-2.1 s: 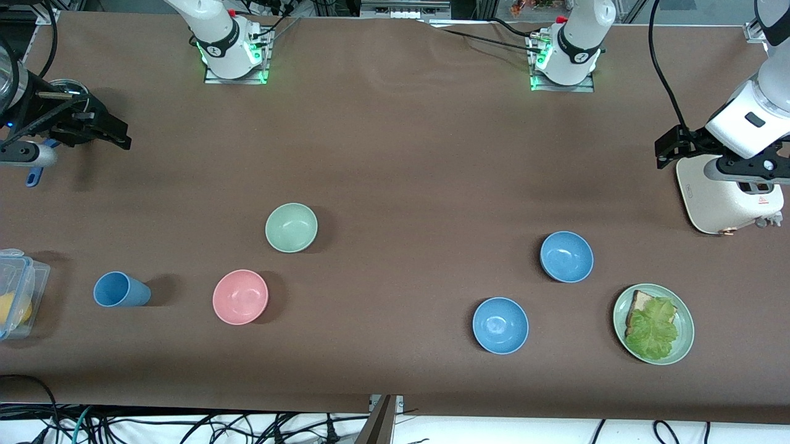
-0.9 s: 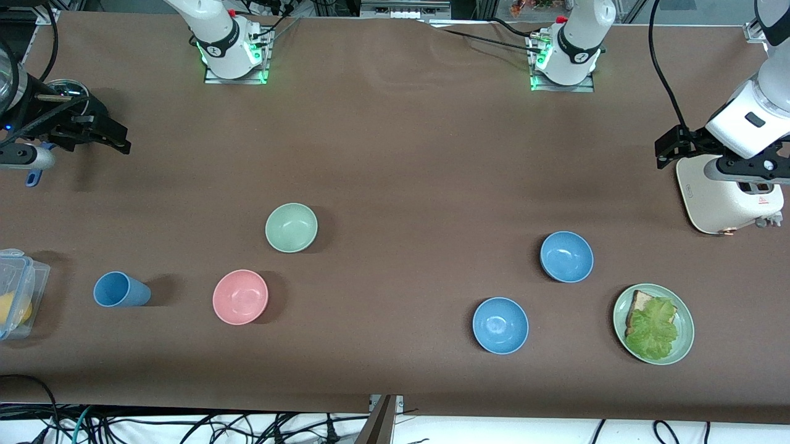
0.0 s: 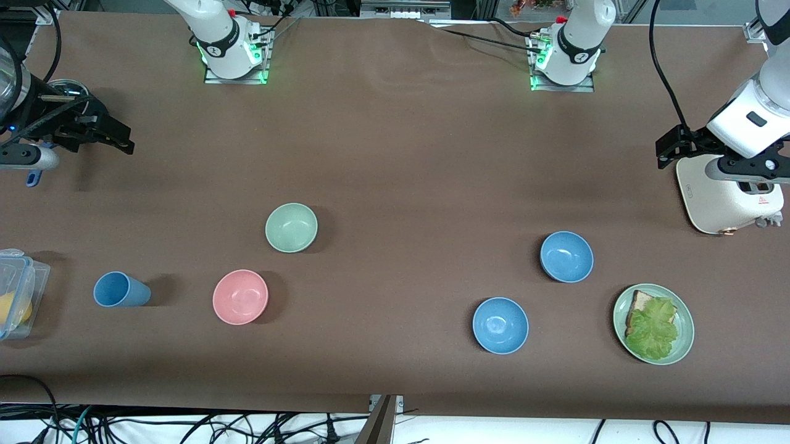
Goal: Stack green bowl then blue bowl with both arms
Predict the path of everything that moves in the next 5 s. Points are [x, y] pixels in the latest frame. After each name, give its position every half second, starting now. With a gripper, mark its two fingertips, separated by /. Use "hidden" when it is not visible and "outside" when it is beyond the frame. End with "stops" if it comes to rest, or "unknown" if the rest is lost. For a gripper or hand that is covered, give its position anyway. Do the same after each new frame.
robot's right gripper: [81, 148]/[130, 149] [90, 149]/[140, 149] [90, 150]/[140, 150] [90, 150]/[140, 151] [90, 155]/[140, 156] [90, 156]/[140, 157] [93, 160]/[142, 161] [107, 157]/[156, 156] [153, 178]/[196, 175] [171, 188]/[211, 185] [242, 211]/[275, 207]

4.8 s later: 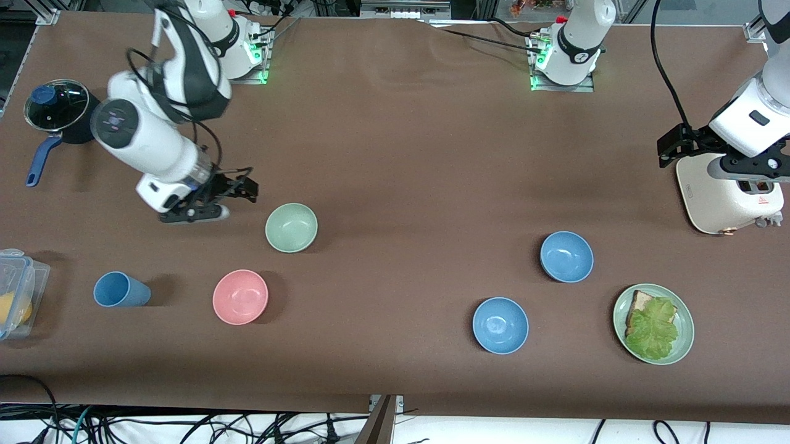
green bowl: [291, 228] [291, 228] [291, 228] [296, 226] [326, 217] [400, 199] [442, 197] [443, 214] [443, 231] stops
robot's left gripper: [663, 163]/[716, 166] [663, 163]/[716, 166] [663, 163]/[716, 166] [663, 163]/[716, 166] [663, 163]/[716, 166] [664, 163]/[716, 166] [664, 163]/[717, 166] [664, 163]/[717, 166] [664, 163]/[717, 166] [657, 172]/[707, 175] [635, 216]/[677, 217]
robot's right gripper: [218, 203]/[254, 200] [255, 217]/[287, 214] [254, 224]/[283, 222] [265, 225]/[279, 224] [287, 226]/[289, 225] [379, 196]/[380, 196] [416, 197]/[418, 197] [415, 225]/[416, 225] [413, 230]/[423, 231] [379, 236]/[412, 239] [252, 233]/[293, 238]

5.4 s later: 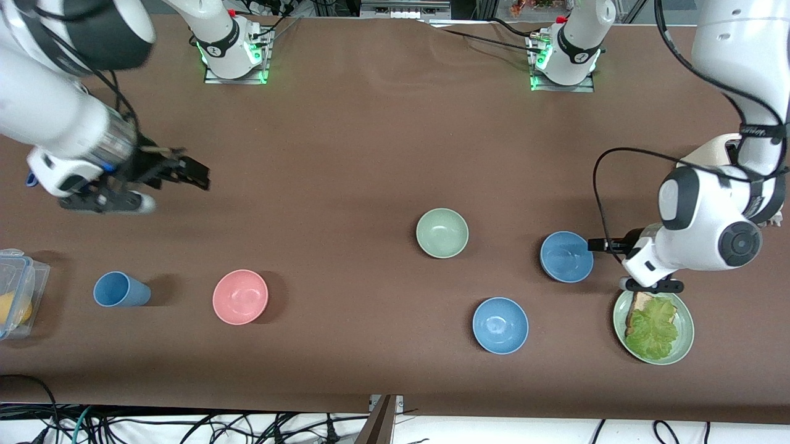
blue bowl: [567, 257] [567, 257] [561, 252] [517, 237] [471, 222] [446, 220] [441, 226] stops
robot's left gripper: [590, 245]/[624, 246] [577, 249]/[601, 250] [580, 249]/[582, 249] [578, 251]/[580, 251] [511, 229]/[513, 230] [463, 222]/[465, 223] [469, 227]/[470, 227] [458, 227]/[474, 231] [487, 243]/[523, 250] [567, 212]/[615, 218] [629, 169]/[677, 173]
robot's right gripper: [161, 184]/[205, 185] [118, 159]/[163, 159] [105, 158]/[151, 160] [90, 146]/[140, 148] [94, 145]/[143, 147] [87, 145]/[136, 148] [87, 146]/[135, 148] stops

